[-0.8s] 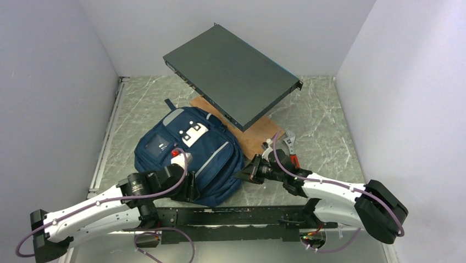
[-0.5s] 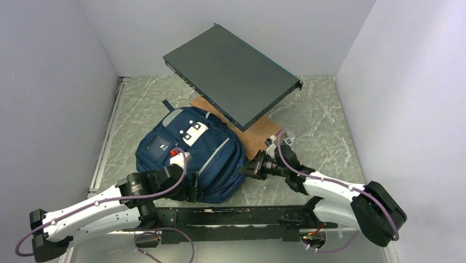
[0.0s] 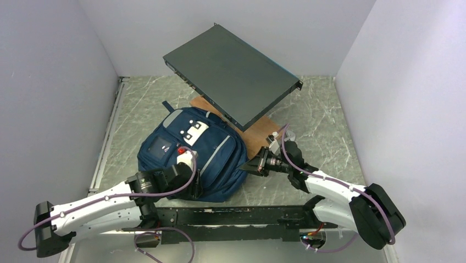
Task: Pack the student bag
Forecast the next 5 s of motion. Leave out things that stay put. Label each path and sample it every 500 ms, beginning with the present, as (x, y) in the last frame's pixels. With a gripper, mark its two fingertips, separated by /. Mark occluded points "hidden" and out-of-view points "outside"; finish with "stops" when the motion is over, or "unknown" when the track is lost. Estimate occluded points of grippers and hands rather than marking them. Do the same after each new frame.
robot's left gripper: (192, 188)/(202, 190) (198, 191)/(198, 191) (207, 194)/(207, 194) (208, 192)/(208, 192) (208, 191)/(208, 191) (206, 191)/(206, 191) (206, 190)/(206, 190) (193, 183)/(206, 177) (194, 189)/(206, 177) (200, 186)/(202, 183) (187, 184)/(187, 184)
robot's right gripper: (240, 168)/(240, 168) (240, 167)/(240, 167) (240, 177)/(241, 177) (246, 178)/(255, 174) (204, 202)/(212, 193) (202, 197)/(211, 189) (206, 193)/(211, 188) (209, 192)/(209, 192) (210, 194)/(210, 194) (208, 196)/(208, 196) (215, 199)/(215, 199)

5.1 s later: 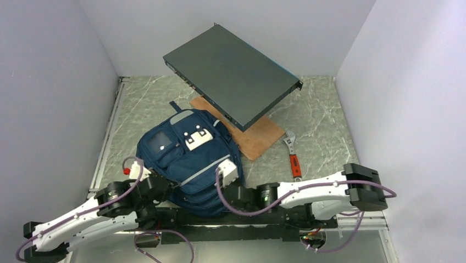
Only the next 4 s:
navy blue backpack: (191, 161) (189, 163) (188, 162) (188, 162) (184, 162) (178, 161) (179, 163) stops
robot's left gripper: (177, 183)/(177, 183) (171, 177)/(187, 170) (208, 171)/(222, 183) (213, 176)/(214, 176) (211, 177)/(211, 177) (205, 177)/(205, 177) (204, 177)/(220, 189) (188, 142)/(205, 153) (140, 112)/(157, 121)
robot's right gripper: (223, 190)/(223, 190) (231, 177)/(231, 177) (228, 179)/(228, 179) (229, 176)/(229, 176) (232, 162)/(232, 162) (221, 155)/(221, 155) (245, 152)/(258, 147) (291, 133)/(310, 128) (323, 121)/(344, 118)

